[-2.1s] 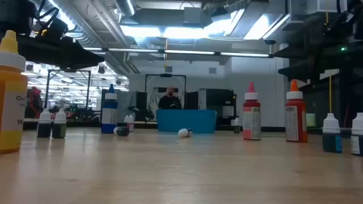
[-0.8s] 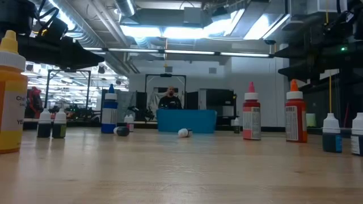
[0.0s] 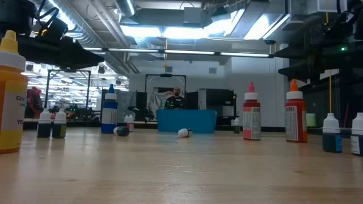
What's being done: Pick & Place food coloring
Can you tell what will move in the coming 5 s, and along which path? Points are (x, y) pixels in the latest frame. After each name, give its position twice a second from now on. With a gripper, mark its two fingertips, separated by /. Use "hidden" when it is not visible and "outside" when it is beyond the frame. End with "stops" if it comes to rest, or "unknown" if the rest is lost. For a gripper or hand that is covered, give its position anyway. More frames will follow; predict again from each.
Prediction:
robot's left gripper: (99, 65)/(104, 61) (99, 65)/(104, 61) (99, 65)/(104, 61) (99, 60)/(104, 63) (98, 68)/(105, 55) (98, 49)/(102, 31) (98, 15)/outside (112, 5)/outside (111, 5)/outside (116, 22)/(124, 11) (117, 45)/(133, 40)

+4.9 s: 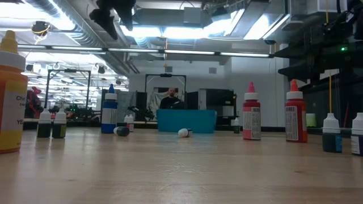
small dark bottle with white cap: (127, 123) (127, 123) (127, 123) (127, 123) (127, 123) (127, 123) (126, 123) (125, 123) (125, 120) (135, 104) (152, 89)
robot's left gripper: (117, 41)/(132, 34) (116, 67)/(134, 68) (119, 90)/(137, 94) (119, 107)/(137, 112) (118, 121)/(136, 125) (119, 121)/(135, 125) (121, 122)/(130, 124) (123, 123)/(129, 124) (125, 122)/(129, 123) (137, 106)/(140, 106) (153, 86)/(155, 86)

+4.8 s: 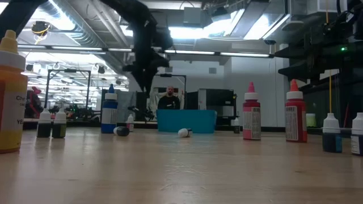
small dark bottle with white cap: (145, 91) (162, 84) (163, 101) (164, 116) (164, 120) hidden hidden hidden hidden hidden hidden
robot's left gripper: (146, 92)/(148, 92) (161, 84)/(163, 84) (167, 99)/(169, 99) (165, 117)/(167, 117) (166, 122)/(168, 123) (163, 122)/(167, 123) (165, 107)/(170, 108) (164, 82)/(171, 81) (158, 68)/(164, 66) (133, 86)/(140, 86) (130, 105)/(139, 106)

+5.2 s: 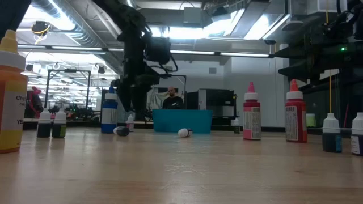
small pink bottle with white cap: (130, 123) (130, 123) (131, 117) (131, 111) (133, 104) (141, 93) (156, 91) (171, 99) (172, 111) (171, 119) hidden
robot's left gripper: (128, 112)/(137, 114) (127, 123)/(136, 124) (129, 123)/(132, 124) (128, 119)/(130, 120) (131, 104)/(133, 104) (140, 93)/(142, 93) (155, 92)/(157, 92) (171, 100)/(172, 100) (171, 113)/(172, 114) (171, 119)/(171, 119) (169, 119)/(170, 119)

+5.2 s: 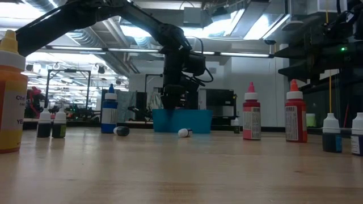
robot's left gripper: (169, 119)/(170, 119) (168, 113)/(170, 115) (173, 93)/(178, 93) (168, 67)/(173, 65) (115, 65)/(125, 63) (70, 67)/(76, 64) (56, 86)/(50, 83) (47, 110)/(37, 110) (51, 120)/(39, 125) (52, 121)/(41, 124) (49, 122)/(45, 123)

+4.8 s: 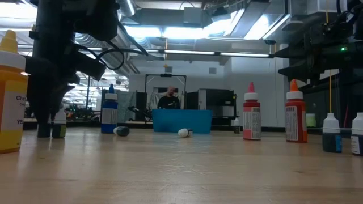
small dark bottle with white cap: (44, 124) (43, 118) (66, 70) (86, 41) (137, 55) (167, 83) (171, 101) (168, 113) hidden hidden hidden
robot's left gripper: (50, 121)/(44, 124) (47, 117)/(44, 117) (69, 70)/(68, 70) (89, 43)/(89, 41) (138, 56)/(140, 55) (165, 81)/(167, 81) (167, 101)/(169, 101) (167, 113)/(169, 113) (165, 115)/(167, 116) (165, 119)/(167, 120) (162, 121)/(165, 121)

